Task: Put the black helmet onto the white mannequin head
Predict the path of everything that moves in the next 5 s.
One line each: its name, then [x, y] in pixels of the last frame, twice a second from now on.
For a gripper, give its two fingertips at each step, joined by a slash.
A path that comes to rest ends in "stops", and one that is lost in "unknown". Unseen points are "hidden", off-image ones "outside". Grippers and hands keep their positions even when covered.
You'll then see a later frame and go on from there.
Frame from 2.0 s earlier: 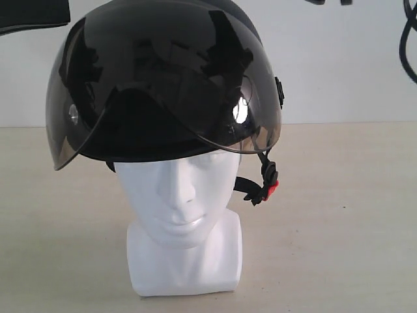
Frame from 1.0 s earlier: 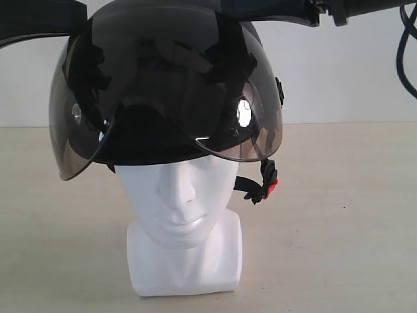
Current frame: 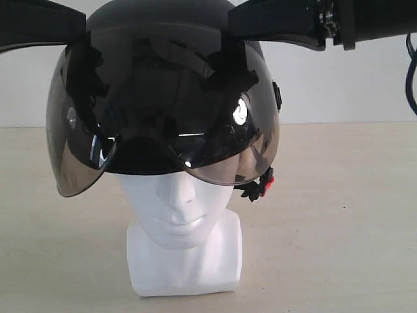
black helmet with tinted visor: [164, 94] [163, 96] [163, 98] [163, 100] [164, 101] [165, 101] [165, 102] [167, 112] [168, 119] stops
left gripper: [85, 25]/[84, 34] [87, 25]/[86, 34] [87, 20]/[86, 27] [83, 7]/[83, 10] [87, 0]/[87, 0] [112, 1]/[112, 7] [120, 1]/[120, 8] [122, 1]/[122, 8] [124, 1]/[124, 8] [123, 2]/[122, 9] [115, 6]/[114, 14]
right gripper: [229, 21]/[231, 29] [225, 24]/[227, 32] [215, 24]/[217, 32] [198, 19]/[200, 28] [175, 13]/[177, 22] [166, 9]/[168, 18] [165, 18]/[167, 27] [164, 56]/[167, 64] [168, 102]/[172, 109] [194, 115]/[198, 119] [289, 103]/[297, 98]

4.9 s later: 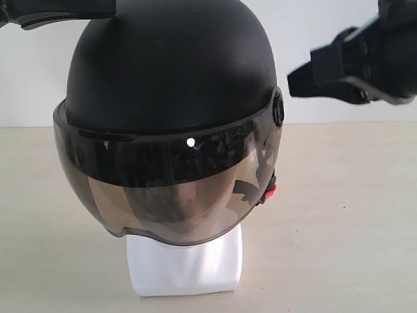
left gripper: [115, 6]/[115, 14] [114, 7]/[113, 15] [114, 7]/[113, 15] [114, 7]/[113, 15] [115, 7]/[114, 15] [115, 7]/[115, 15] [113, 5]/[112, 13] [102, 1]/[101, 3] outside outside outside
right gripper: [289, 85]/[293, 82] [292, 175]/[310, 160] [259, 175]/[277, 163] [257, 191]/[273, 169] [258, 191]/[276, 157] [261, 184]/[280, 143] [267, 177]/[280, 149] [278, 187]/[288, 169] [319, 192]/[315, 175] outside outside

